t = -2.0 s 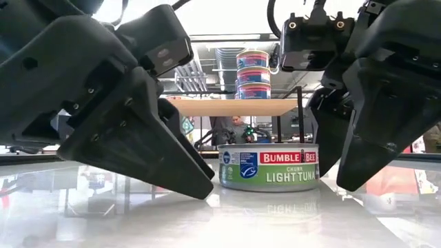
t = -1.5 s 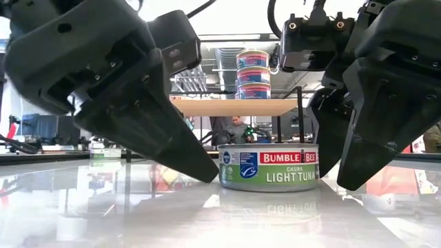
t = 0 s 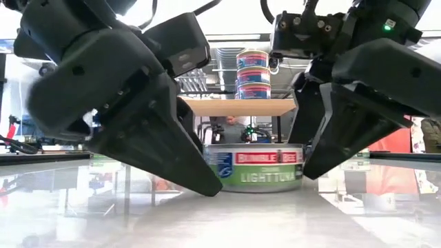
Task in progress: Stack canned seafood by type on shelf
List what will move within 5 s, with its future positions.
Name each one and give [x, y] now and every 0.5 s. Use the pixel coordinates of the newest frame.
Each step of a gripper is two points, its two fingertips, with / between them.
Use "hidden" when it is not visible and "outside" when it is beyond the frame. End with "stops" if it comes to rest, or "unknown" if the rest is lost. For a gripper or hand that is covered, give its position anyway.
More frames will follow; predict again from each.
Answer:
green-label tuna can: [253, 168] [245, 168] [238, 168] [230, 167] [228, 167] [224, 159] [197, 110] [173, 52] [176, 78] [175, 94] [170, 97]
robot's left gripper: [216, 181]/[215, 200] [223, 173]/[227, 193] [224, 172]/[229, 191] [224, 172]/[229, 191] [226, 171]/[230, 189] [221, 164]/[221, 180] [187, 109]/[179, 112] [173, 62]/[174, 56] [174, 89]/[176, 85] [174, 97]/[175, 97] [167, 97]/[170, 101]
robot's right gripper: [309, 173]/[291, 152] [306, 177]/[287, 154] [293, 165]/[280, 142] [272, 163]/[263, 142] [268, 165]/[259, 143] [268, 160]/[260, 140] [272, 121]/[265, 109] [281, 117]/[278, 110] [282, 117]/[281, 112] stops

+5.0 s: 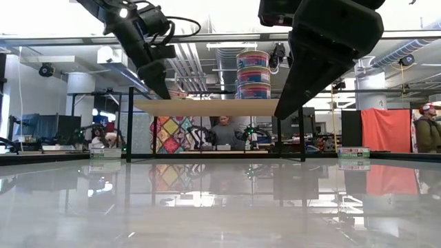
green-label tuna can: [170, 97] [169, 97] [169, 96] [169, 96] [170, 95] [173, 95] [174, 94] [174, 94] [174, 94] [174, 94] [179, 94]
robot's right gripper: [280, 116]/[281, 112] [276, 114]/[278, 111] [271, 115]/[275, 112] [240, 81]/[250, 78] [188, 38]/[197, 19] [186, 65]/[189, 51] [183, 61]/[183, 61] [176, 62]/[176, 62] [169, 77]/[169, 77] [167, 84]/[168, 84] [172, 91]/[172, 91]

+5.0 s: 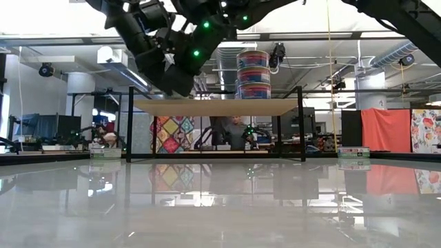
robot's left gripper: [169, 94]/[170, 93] [162, 82]/[162, 78] [150, 60]/[152, 52] [157, 57]/[163, 54] [167, 68]/[174, 68] [170, 74]/[181, 72] [178, 92]/[182, 92] [183, 96]/[183, 96] [188, 99]/[188, 99] [186, 90]/[186, 90] [185, 80]/[185, 80]
robot's right gripper: [172, 91]/[172, 91] [169, 91]/[169, 91] [170, 71]/[170, 71] [179, 88]/[179, 88] [176, 89]/[176, 89] [169, 55]/[169, 55] [194, 1]/[194, 1] [216, 10]/[216, 10] [218, 11]/[218, 11] [221, 12]/[221, 12] [226, 14]/[226, 14]

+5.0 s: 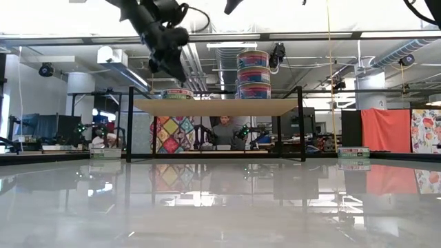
robot's left gripper: [185, 80]/[185, 80] [175, 89]/[175, 89] [179, 83]/[179, 83] [176, 91]/[176, 91] [175, 91]/[175, 91] [176, 88]/[178, 87] [148, 56]/[150, 52] [111, 71]/[114, 66] [99, 103]/[108, 103] [103, 107]/[104, 107] [115, 109]/[115, 109]
robot's right gripper: [226, 14]/[226, 14] [226, 12]/[226, 12] [226, 11]/[226, 11] [229, 13]/[229, 13] [229, 13]/[229, 13] [229, 13]/[230, 14] [230, 19]/[233, 19] [230, 19]/[233, 19] [236, 14]/[239, 15] [242, 3]/[244, 6] [246, 4]/[248, 6]

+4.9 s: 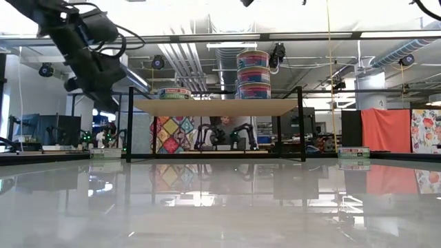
green-label tuna can: [105, 154] [105, 154] [105, 154] [105, 154] [105, 154] [105, 154] [104, 154] [93, 155] [87, 156] [93, 156] [99, 157]
robot's left gripper: [113, 110]/[113, 110] [107, 101]/[107, 101] [110, 84]/[110, 84] [101, 97]/[101, 97] [116, 124]/[116, 124] [108, 143]/[108, 143] [104, 149]/[104, 149] [86, 153]/[86, 153] [79, 151]/[79, 151] [87, 153]/[87, 153] [121, 136]/[121, 136]
robot's right gripper: [243, 3]/[245, 6] [247, 5]/[249, 7] [242, 2]/[244, 5] [242, 2]/[244, 4] [244, 8]/[245, 9] [246, 14]/[247, 14] [249, 10]/[249, 11] outside outside outside outside

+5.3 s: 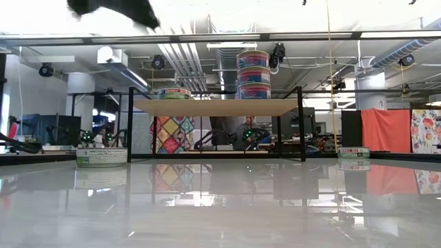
green-label tuna can: [102, 157] [102, 157] [102, 157] [102, 157] [106, 157] [111, 158] [114, 157] [120, 158] [127, 159] stops
robot's left gripper: [158, 33]/[158, 33] [121, 11]/[121, 11] [56, 91]/[56, 91] [57, 129]/[57, 129] [57, 143]/[57, 143] [71, 161]/[71, 161] [118, 147]/[118, 147] [110, 149]/[110, 149] [137, 123]/[137, 123] [118, 135]/[118, 135] [179, 98]/[179, 98]

